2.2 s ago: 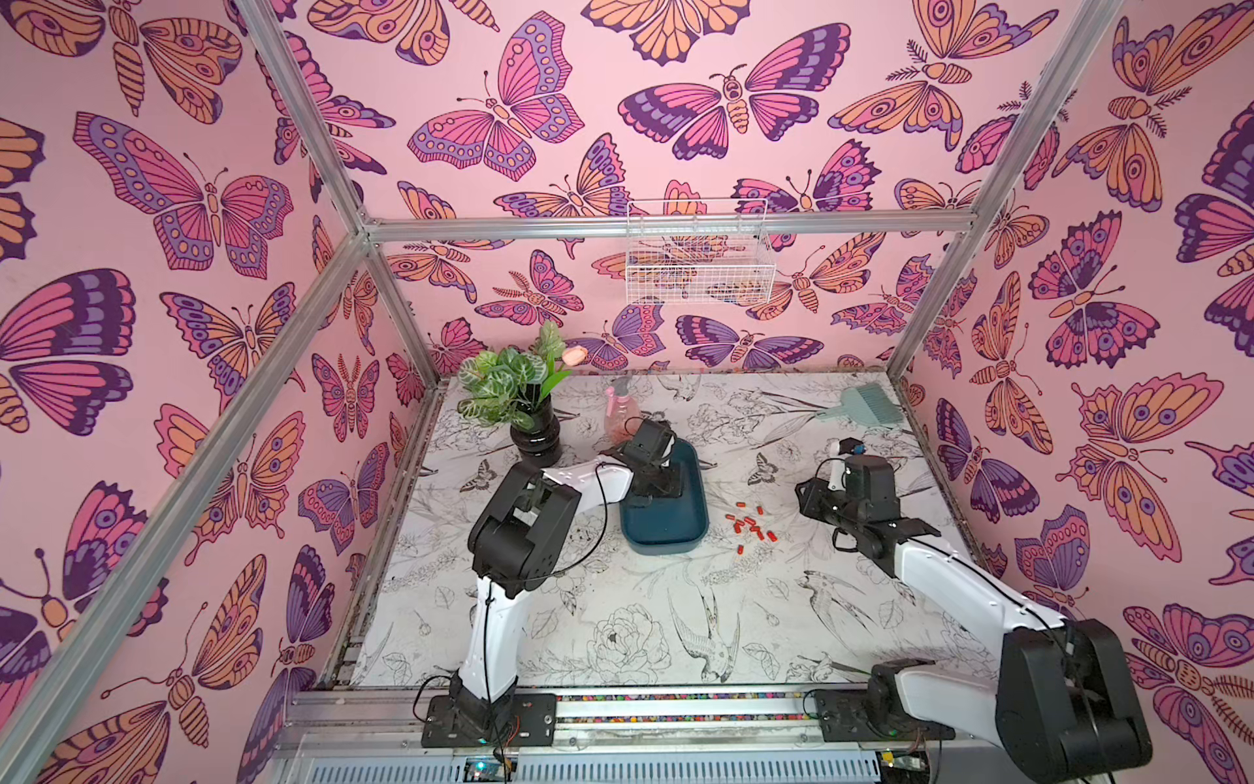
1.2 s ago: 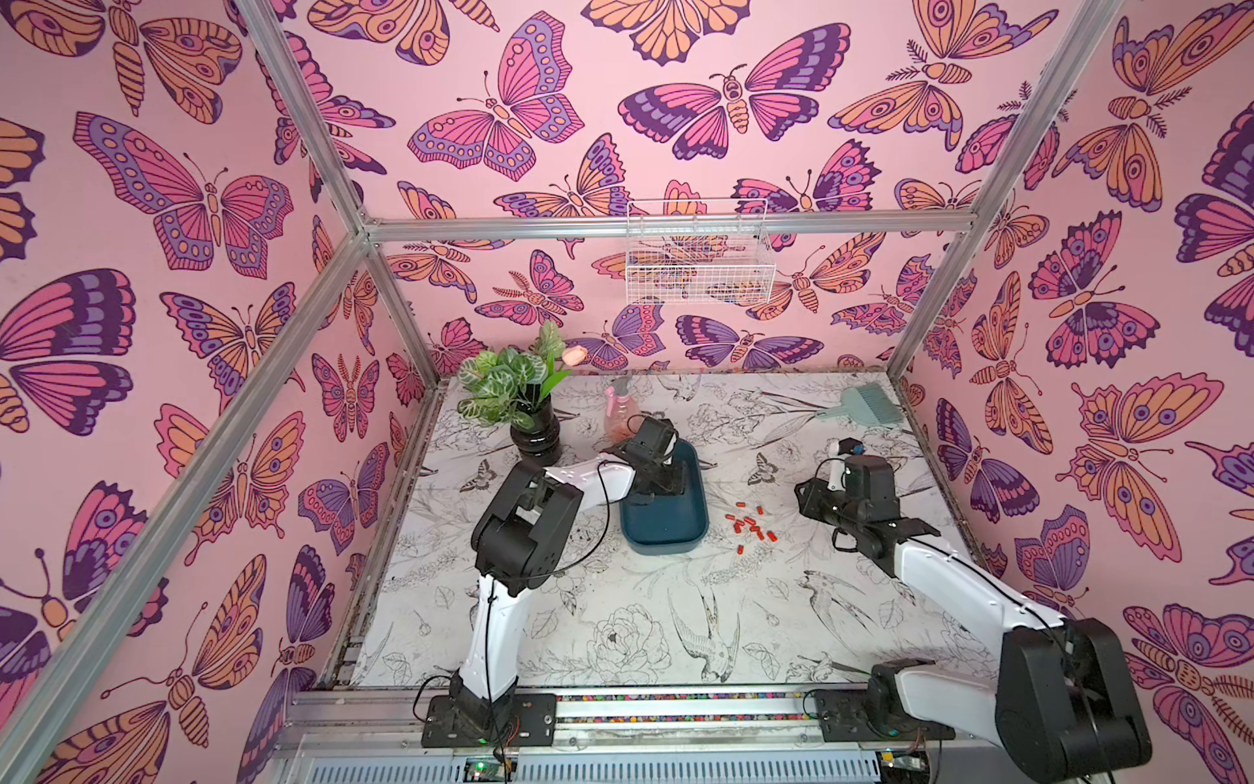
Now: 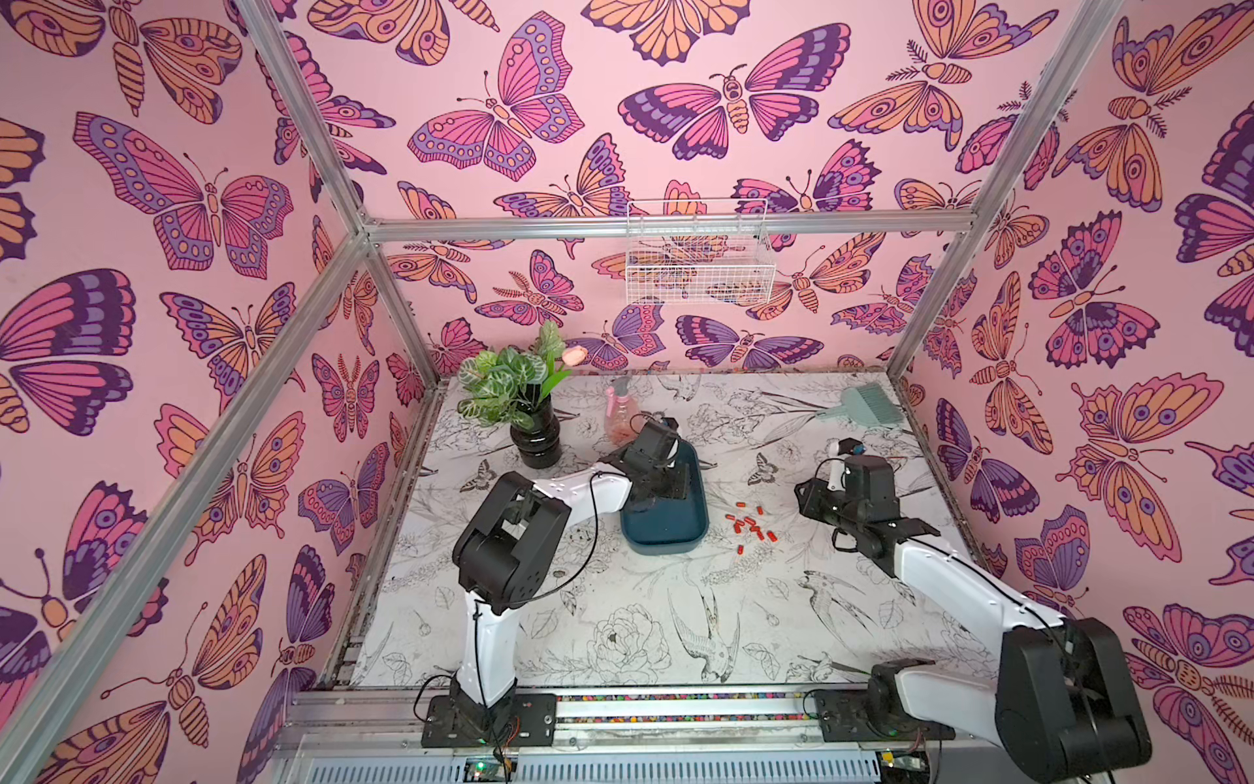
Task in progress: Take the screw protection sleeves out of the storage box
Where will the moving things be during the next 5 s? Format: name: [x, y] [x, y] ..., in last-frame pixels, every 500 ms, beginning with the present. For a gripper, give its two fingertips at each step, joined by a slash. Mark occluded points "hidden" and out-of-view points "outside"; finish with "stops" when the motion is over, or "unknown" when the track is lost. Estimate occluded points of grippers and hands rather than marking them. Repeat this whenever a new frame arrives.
robot's left gripper: [675, 479]/[691, 481] [682, 489]/[694, 491] [679, 492]/[690, 494] [683, 492]/[686, 492] [677, 494]/[679, 494] [687, 470]/[689, 471] [727, 467]/[731, 468] [744, 486]/[748, 487] [757, 502]/[761, 503] stops

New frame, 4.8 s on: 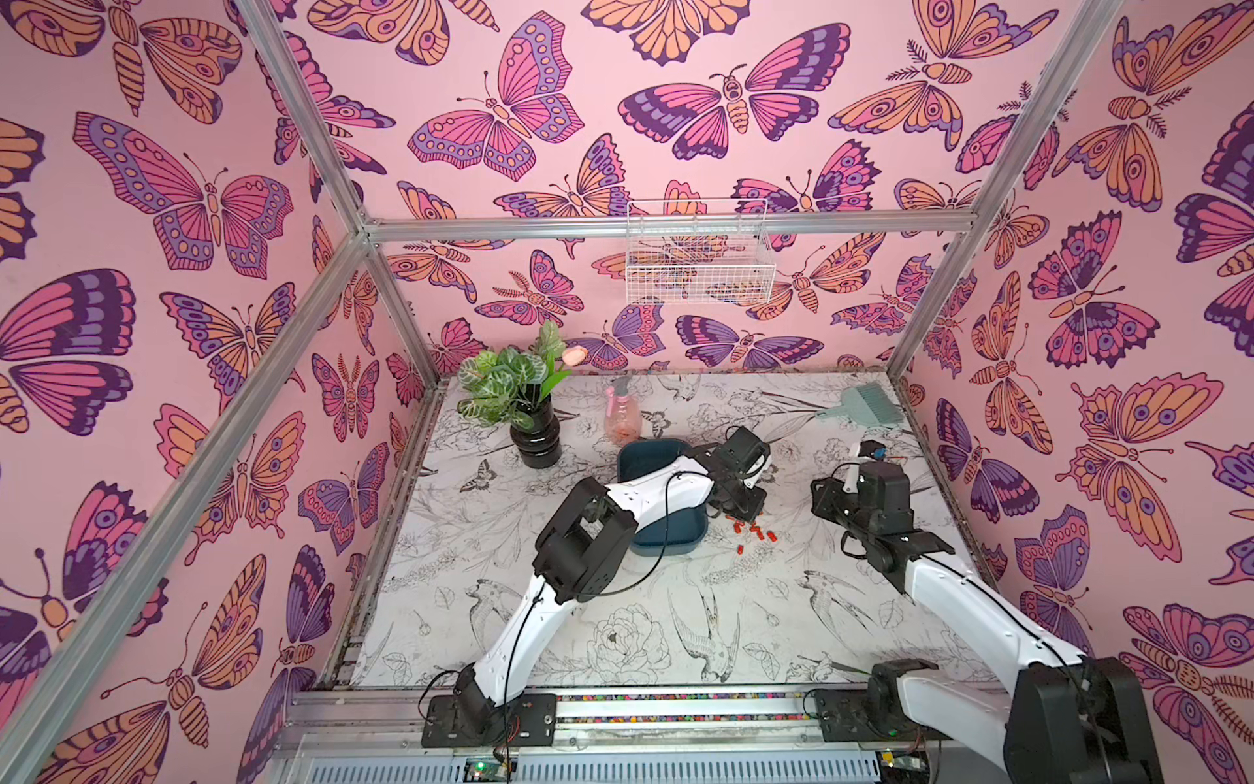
robot's left gripper: [751, 511]/[755, 513] [751, 505]/[756, 507] [754, 500]/[761, 503] [751, 499]/[760, 503] [748, 500]/[761, 506] [726, 476]/[745, 485] [684, 464]/[702, 469] [668, 462]/[684, 463] [666, 465]/[682, 465] stops

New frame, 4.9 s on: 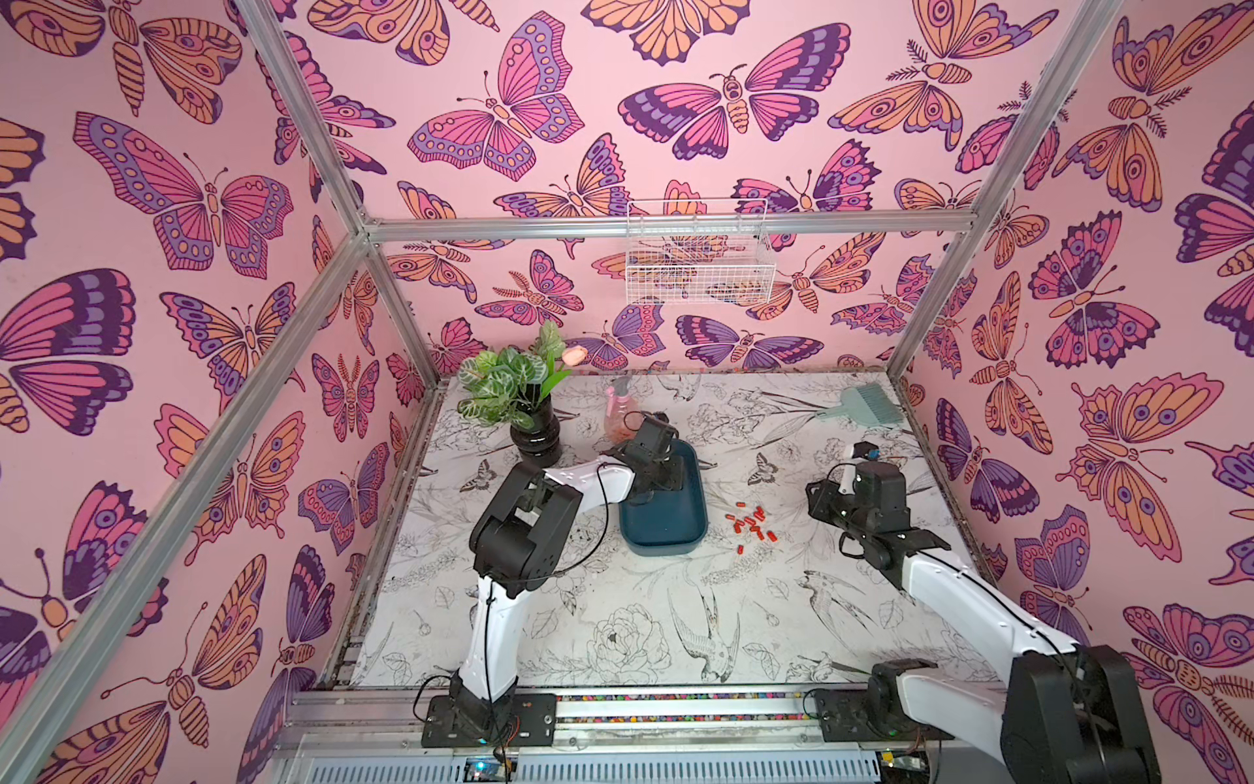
robot's left gripper: [667, 473]/[683, 474] [668, 472]/[684, 473] [671, 468]/[686, 469] [675, 466]/[685, 467] [677, 467]/[680, 467] [678, 470]/[680, 470] [676, 472]/[677, 473] [674, 471]/[676, 471] [677, 467]/[679, 468] [685, 465]/[687, 466] [696, 469]/[698, 470]

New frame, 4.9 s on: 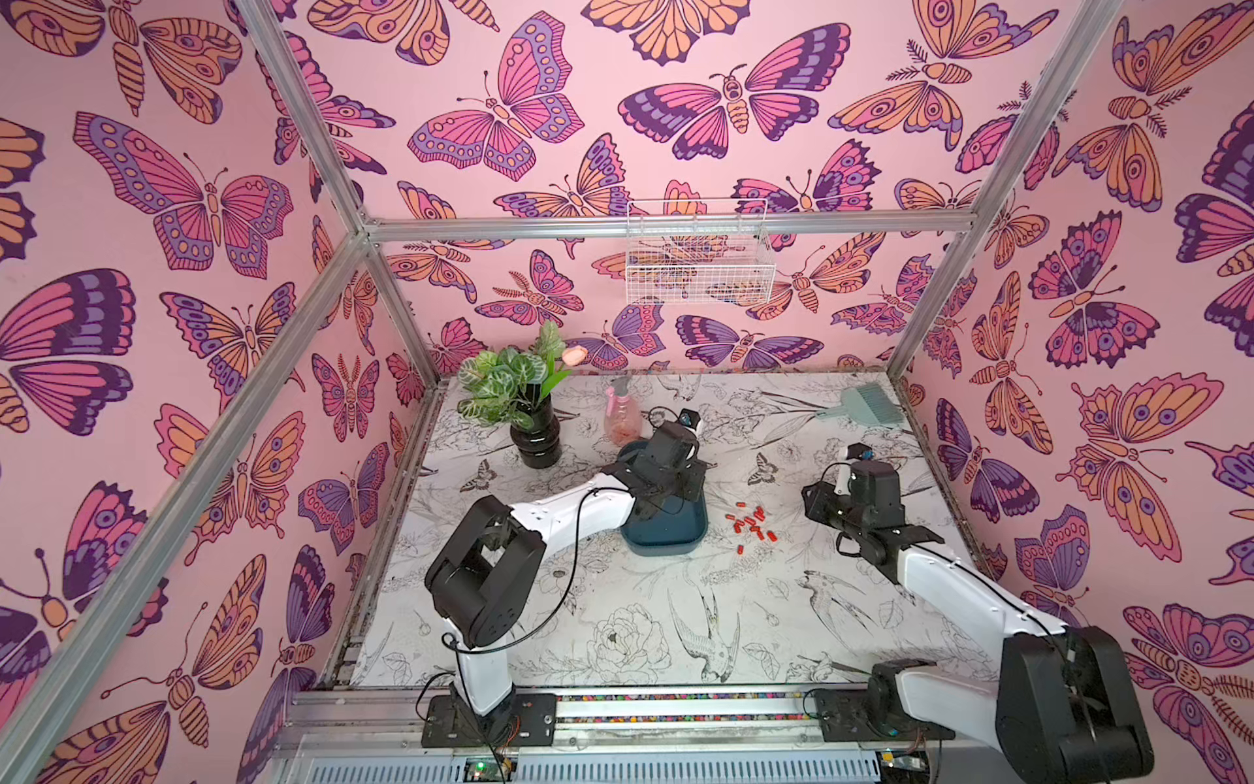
robot's left gripper: [694, 468]/[695, 468] [711, 475]/[713, 476] [737, 488]/[740, 490] [747, 499]/[749, 501] [745, 502]/[749, 504] [749, 500]/[753, 503] stops

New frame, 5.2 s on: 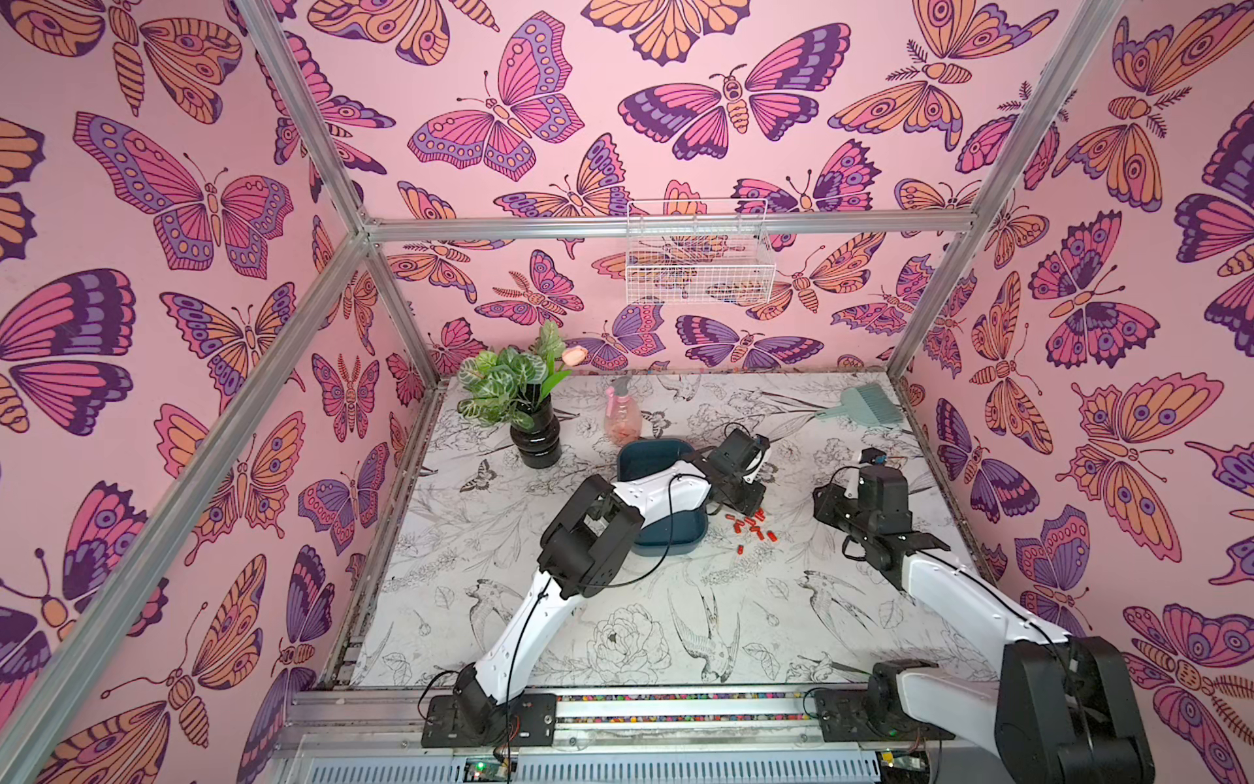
robot's left gripper: [751, 497]/[760, 502] [743, 496]/[759, 504] [735, 480]/[751, 489] [623, 467]/[644, 467] [580, 506]/[603, 498] [606, 514]/[626, 506] [615, 509]/[634, 501] [627, 500]/[645, 494] [635, 498]/[655, 493] [633, 491]/[661, 486] [567, 470]/[603, 467]
robot's right gripper: [814, 492]/[828, 498] [813, 491]/[826, 497] [813, 492]/[826, 497] [794, 483]/[810, 489] [710, 488]/[733, 492] [685, 496]/[707, 500] [678, 489]/[699, 493] [683, 480]/[700, 483] [687, 473]/[704, 475] [686, 470]/[717, 473] [732, 471]/[774, 470]

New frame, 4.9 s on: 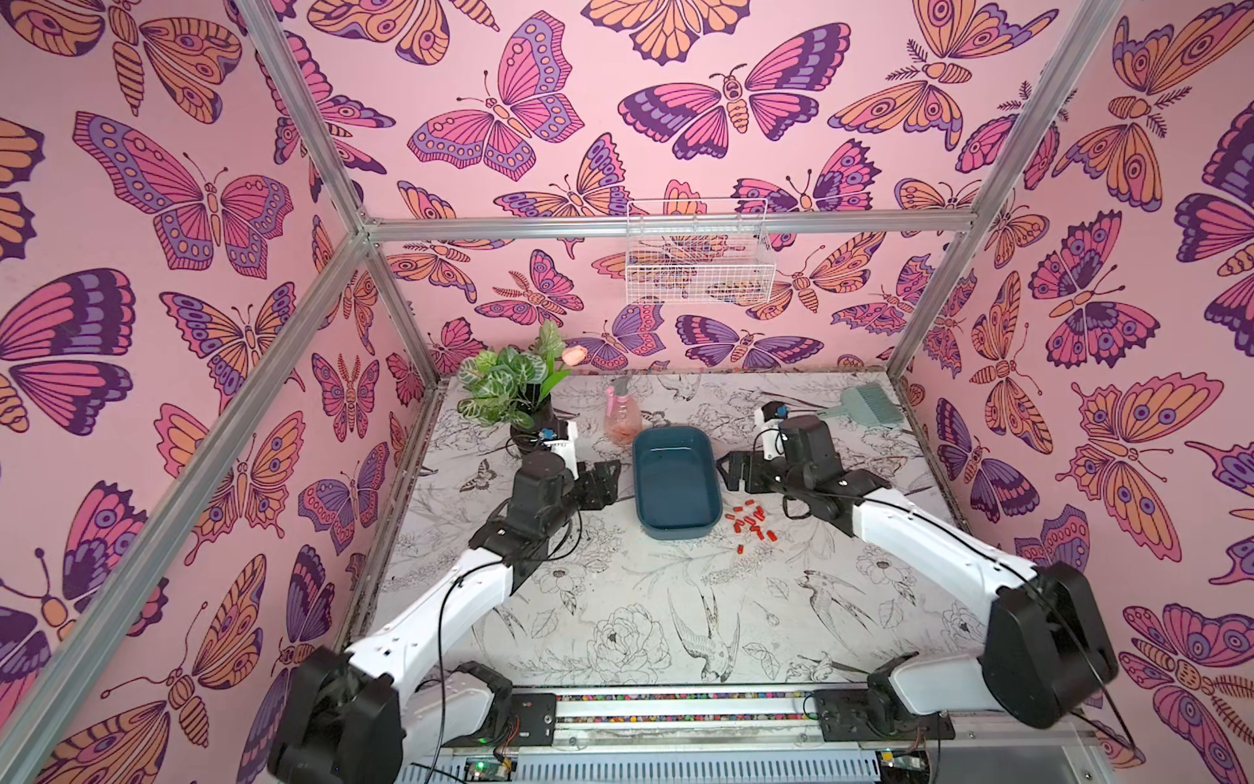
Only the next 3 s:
robot's left gripper: [583, 466]/[618, 464] [506, 494]/[548, 487] [488, 492]/[538, 490] stops
robot's right gripper: [718, 465]/[759, 463] [783, 471]/[833, 472] [826, 488]/[878, 495] [834, 483]/[884, 491] [828, 473]/[876, 480] stops

